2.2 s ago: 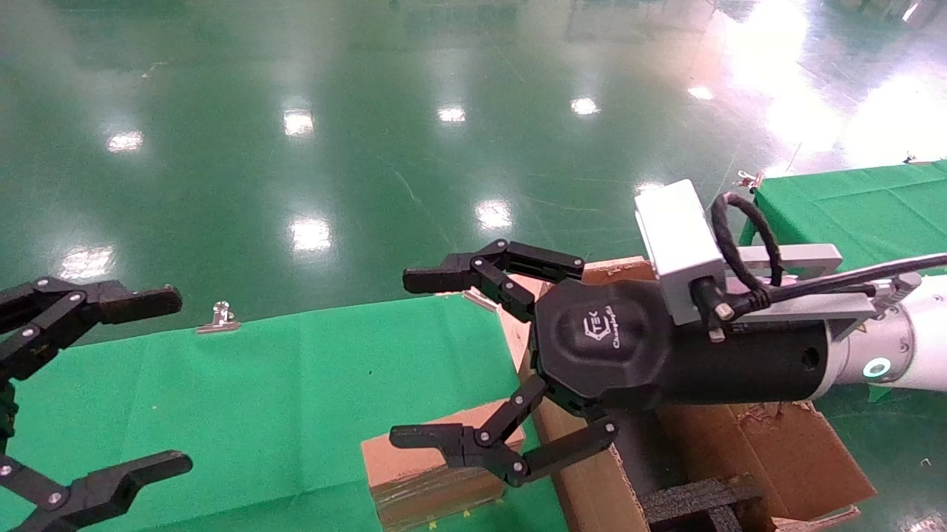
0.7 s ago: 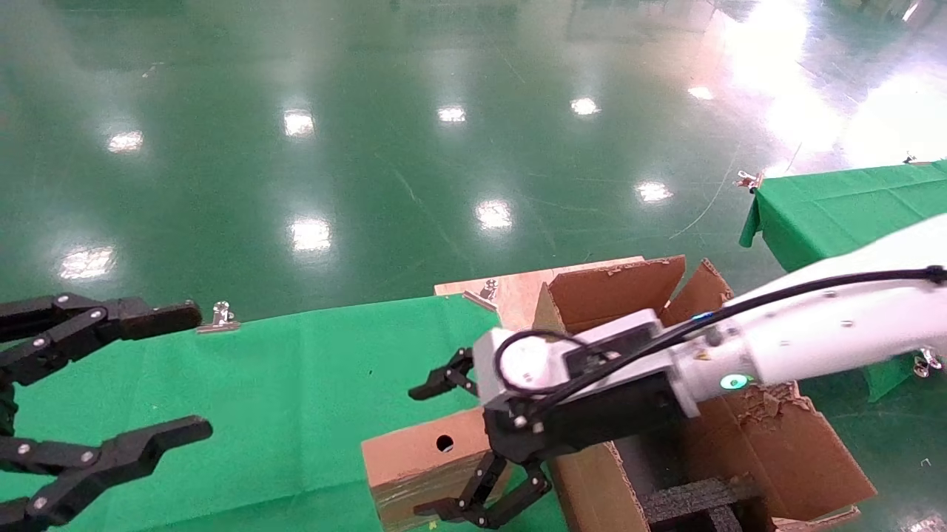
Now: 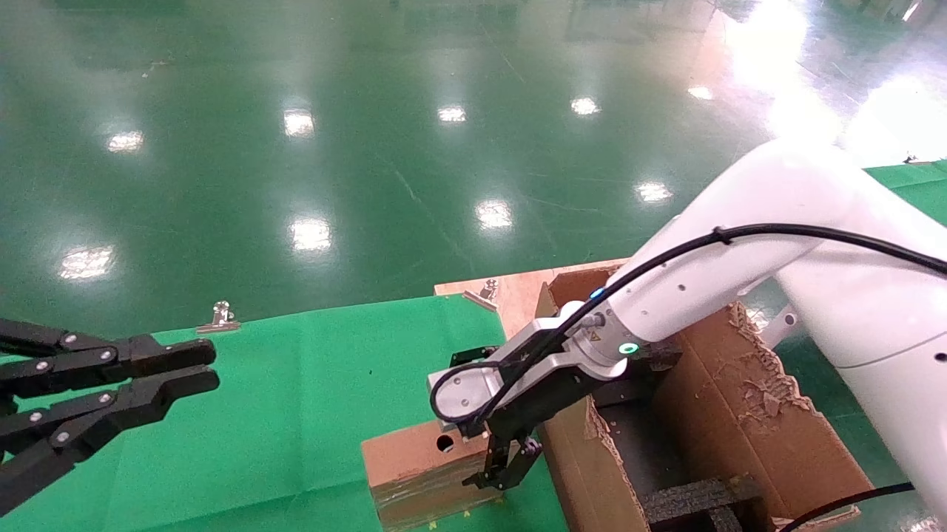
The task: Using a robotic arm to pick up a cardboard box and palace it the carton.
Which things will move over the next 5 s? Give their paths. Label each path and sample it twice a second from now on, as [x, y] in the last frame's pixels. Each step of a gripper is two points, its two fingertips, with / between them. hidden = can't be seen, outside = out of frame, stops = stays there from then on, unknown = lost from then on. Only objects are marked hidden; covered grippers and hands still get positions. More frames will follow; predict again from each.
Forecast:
small brown cardboard box: [441, 465] [441, 465] [441, 465] [437, 450] [430, 358] [466, 256] [562, 253] [704, 292] [778, 341] [775, 322] [770, 338]
robot's left gripper: [142, 390]/[138, 360] [142, 380]/[141, 368] [141, 396]/[136, 354] [128, 431]/[119, 330] [112, 456]/[102, 317] stops
robot's right gripper: [462, 473]/[439, 404] [466, 471]/[439, 406] [462, 469]/[439, 411] [452, 457]/[439, 422] [442, 360]/[436, 344] [453, 259]/[447, 243] [581, 248]/[577, 232] [750, 294]/[747, 280] [800, 336]/[798, 322] [785, 313]/[788, 303] [782, 321]/[789, 316]

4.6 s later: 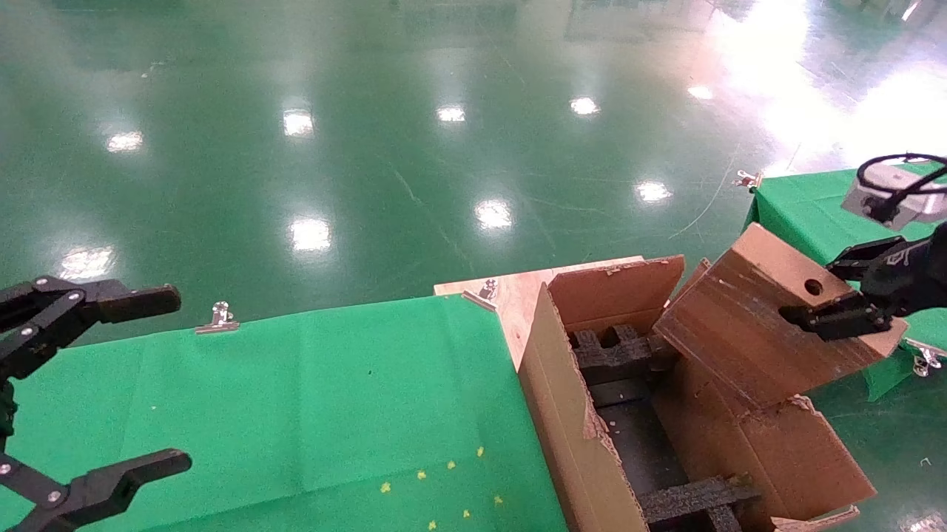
small brown cardboard box: [774, 318] [769, 344] [764, 369] [750, 384] [737, 398] [722, 403] [715, 411] [708, 417] [706, 420] [702, 422] [687, 432]
robot's right gripper: [784, 309]/[789, 301] [780, 328]/[787, 323] [766, 353]/[774, 350] [751, 372]/[759, 370] [736, 388]/[744, 385] [718, 394]/[725, 391] [705, 403]/[712, 400] [700, 416]/[707, 412] [697, 418]/[704, 415] [696, 411]/[710, 403] [686, 373]/[715, 357]

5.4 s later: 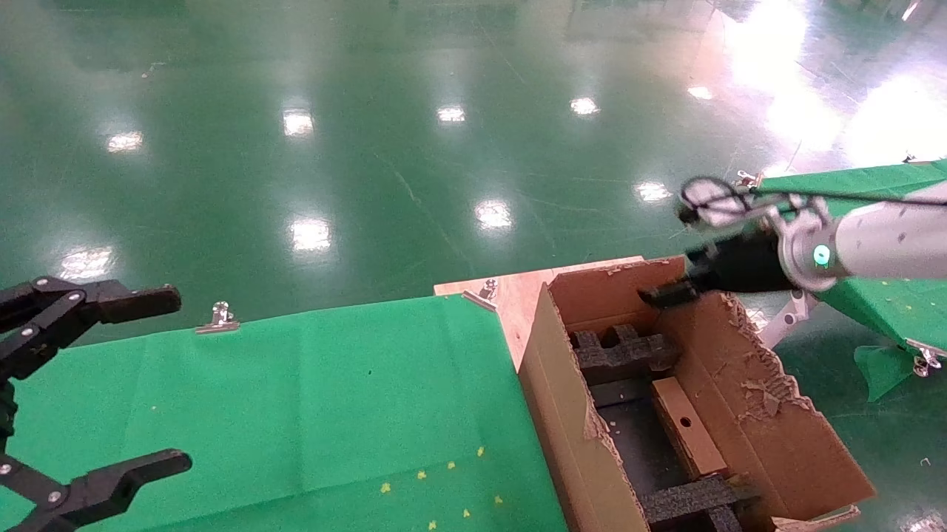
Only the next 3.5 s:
robot's right gripper: [639, 298]/[675, 271] [541, 267]/[571, 220] [508, 277]/[537, 227] [446, 310]/[469, 248] [402, 345]/[419, 265] [391, 380]/[402, 278] [416, 410]/[421, 287] unknown

